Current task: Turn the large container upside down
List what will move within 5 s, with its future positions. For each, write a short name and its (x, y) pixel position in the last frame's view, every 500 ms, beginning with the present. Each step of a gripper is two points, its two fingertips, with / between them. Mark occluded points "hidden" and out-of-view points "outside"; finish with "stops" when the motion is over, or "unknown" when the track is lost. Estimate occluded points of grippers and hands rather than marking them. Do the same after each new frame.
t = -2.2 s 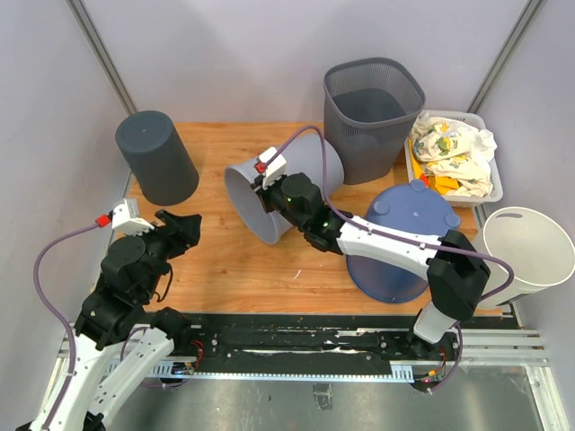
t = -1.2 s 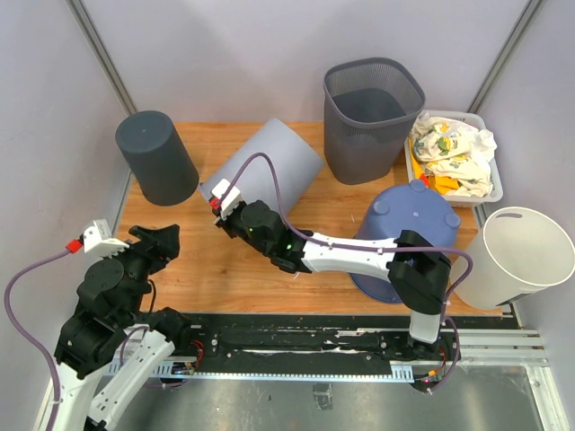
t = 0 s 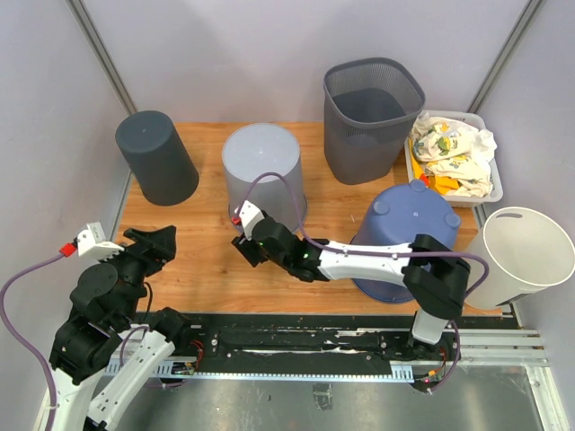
light grey round bin: (264, 181) (263, 180) (247, 162) (229, 138) stops
grey square mesh bin: (370, 119) (370, 119) (370, 119) (370, 119) (370, 119) (370, 119) (373, 121) (376, 123) (347, 137) (301, 164) (284, 171)
robot's left gripper: (153, 238)/(172, 225) (158, 239)/(177, 227) (160, 238)/(179, 227) (160, 239)/(180, 228) (162, 238)/(182, 227) (169, 234)/(190, 225) (182, 229)/(204, 220) (184, 228)/(207, 220) (180, 230)/(202, 222) (172, 233)/(194, 224) (169, 236)/(191, 226)
robot's right gripper: (243, 247)/(257, 232) (278, 224)/(295, 213) (256, 195)/(271, 184) (245, 169)/(260, 158) (265, 157)/(285, 145) (311, 101)/(336, 92) (329, 99)/(350, 92) (333, 95)/(333, 95) (318, 106)/(319, 106) (258, 153)/(259, 153) (228, 177)/(233, 173)

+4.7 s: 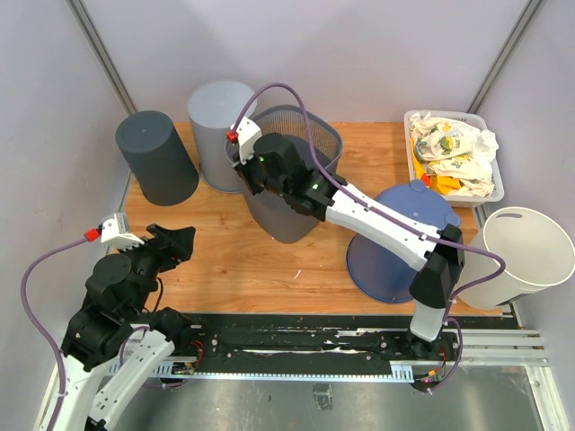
grey square mesh bin: (288, 171) (280, 171) (276, 171) (276, 171) (275, 171) (289, 165) (283, 165) (283, 171) (297, 174) (298, 178) (306, 164)
robot's left gripper: (171, 235)/(192, 227) (169, 235)/(191, 226) (173, 233)/(194, 225) (176, 233)/(198, 224) (178, 231)/(200, 223) (179, 231)/(201, 223) (181, 230)/(204, 223) (179, 232)/(201, 225) (178, 235)/(200, 227) (178, 235)/(200, 227) (197, 232)/(215, 222)
robot's right gripper: (240, 172)/(240, 172) (226, 182)/(239, 170) (301, 109)/(318, 101) (319, 123)/(332, 117) (311, 128)/(317, 125) (327, 129)/(328, 128) (323, 130)/(324, 129) (277, 158)/(278, 157) (269, 192)/(275, 186) (262, 193)/(276, 181) (291, 172)/(311, 160)

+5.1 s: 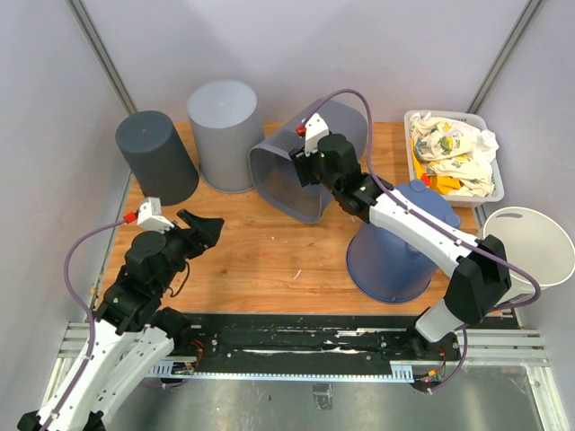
light grey round bin: (228, 136) (228, 136) (227, 135) (224, 133) (220, 130) stops
grey square mesh bin: (308, 160) (312, 159) (304, 161) (289, 167) (273, 175) (268, 174) (290, 157) (293, 156) (289, 160) (274, 179) (250, 194)
robot's left gripper: (203, 229)/(221, 219) (206, 225)/(224, 215) (203, 227)/(220, 217) (196, 230)/(214, 221) (186, 235)/(204, 225) (191, 233)/(209, 222) (205, 224)/(223, 213) (218, 217)/(235, 205) (218, 215)/(235, 204) (215, 215)/(233, 204) (198, 215)/(217, 203)
robot's right gripper: (297, 165)/(315, 155) (291, 166)/(307, 156) (300, 159)/(303, 157) (279, 175)/(281, 173) (242, 193)/(250, 183) (256, 182)/(277, 166) (307, 138)/(332, 131) (308, 144)/(332, 138) (296, 155)/(315, 150) (270, 182)/(289, 174) (237, 202)/(255, 190)

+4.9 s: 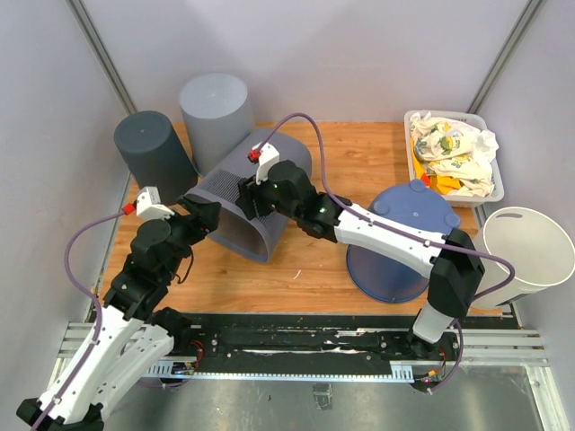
robot's left gripper: (199, 214)/(218, 202) (206, 216)/(224, 204) (214, 210)/(232, 198) (215, 209)/(232, 197) (217, 208)/(234, 195) (210, 209)/(229, 197) (201, 213)/(220, 200) (200, 215)/(220, 202) (205, 213)/(224, 201) stops
robot's right gripper: (237, 202)/(254, 191) (269, 183)/(293, 172) (305, 150)/(329, 147) (315, 136)/(339, 135) (308, 135)/(329, 133) (303, 150)/(322, 145) (287, 168)/(306, 160) (283, 156)/(303, 147) (275, 140)/(292, 135) (269, 151)/(283, 148) (278, 159)/(289, 157)

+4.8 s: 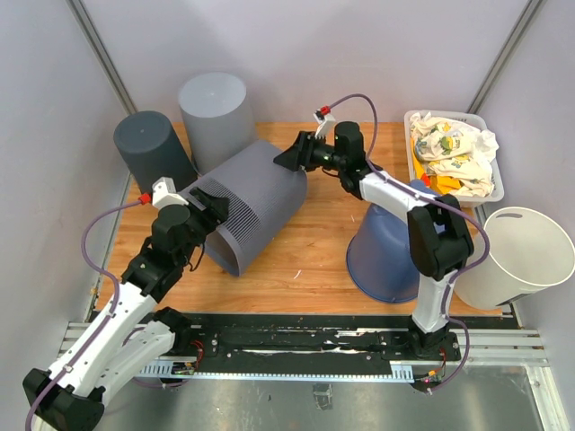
grey square mesh bin: (244, 204) (240, 190) (250, 184) (256, 177) (255, 172) (251, 173) (246, 175) (235, 178) stops
robot's left gripper: (208, 210)/(226, 198) (209, 211)/(221, 202) (214, 211)/(228, 201) (226, 212)/(239, 201) (232, 224)/(247, 212) (234, 239)/(250, 228) (235, 246)/(252, 235) (233, 230)/(251, 220) (229, 228)/(246, 218) (210, 220)/(229, 213) (206, 221)/(227, 211)
robot's right gripper: (275, 160)/(286, 158) (278, 155)/(290, 152) (282, 152)/(297, 146) (289, 149)/(305, 142) (279, 152)/(296, 143) (260, 162)/(274, 151) (244, 169)/(258, 156) (232, 192)/(244, 178) (237, 194)/(252, 179) (273, 195)/(292, 180) (345, 197)/(372, 188)

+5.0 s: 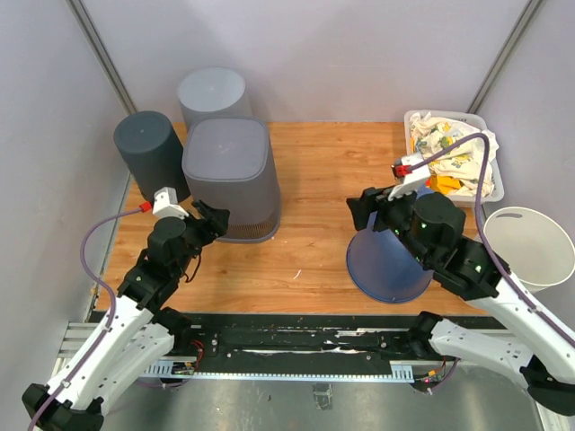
blue bucket: (402, 242) (402, 242) (402, 242) (399, 238) (390, 225) (381, 212) (378, 208) (369, 199) (352, 179) (320, 143) (315, 135)
robot's left gripper: (206, 220)/(226, 210) (216, 216)/(236, 205) (220, 214)/(240, 204) (225, 211)/(244, 202) (225, 213)/(244, 203) (224, 214)/(244, 205) stops
robot's right gripper: (349, 198)/(376, 189) (397, 218)/(426, 214) (413, 230)/(443, 229) (412, 241)/(442, 241) (386, 249)/(416, 245) (369, 233)/(402, 226) (399, 234)/(435, 231) (414, 221)/(449, 228) (377, 203)/(408, 206) (343, 159)/(371, 159) (346, 151)/(376, 149)

